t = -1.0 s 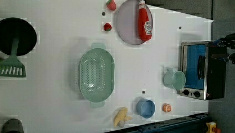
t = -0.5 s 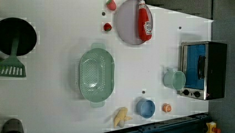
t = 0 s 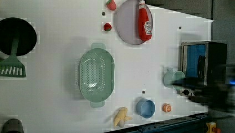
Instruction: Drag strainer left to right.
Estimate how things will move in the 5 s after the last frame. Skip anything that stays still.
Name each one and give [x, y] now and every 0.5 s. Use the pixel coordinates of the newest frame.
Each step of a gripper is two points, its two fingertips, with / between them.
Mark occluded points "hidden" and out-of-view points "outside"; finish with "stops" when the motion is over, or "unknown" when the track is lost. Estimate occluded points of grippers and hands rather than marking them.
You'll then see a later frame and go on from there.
green oval strainer: [97, 75] [97, 75] [97, 75] [97, 75] [98, 78] [103, 78] [116, 76] [128, 74] [138, 73] [147, 72] [153, 71]
black robot gripper: [170, 83]/[188, 98] [110, 86]/[124, 103] [104, 72]/[109, 92] [92, 72]/[96, 91] [96, 75]/[100, 92] [104, 72]/[107, 89] [118, 69]/[120, 85] [132, 65]/[133, 81] [142, 63]/[143, 79] [149, 63]/[151, 78] [155, 62]/[156, 77]

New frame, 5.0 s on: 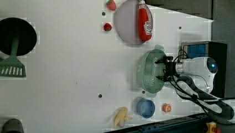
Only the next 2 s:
black robot gripper: [155, 62]/[156, 77] [160, 63]/[161, 78] [178, 63]/[183, 79] [206, 77]/[213, 94] [220, 85]/[229, 102]

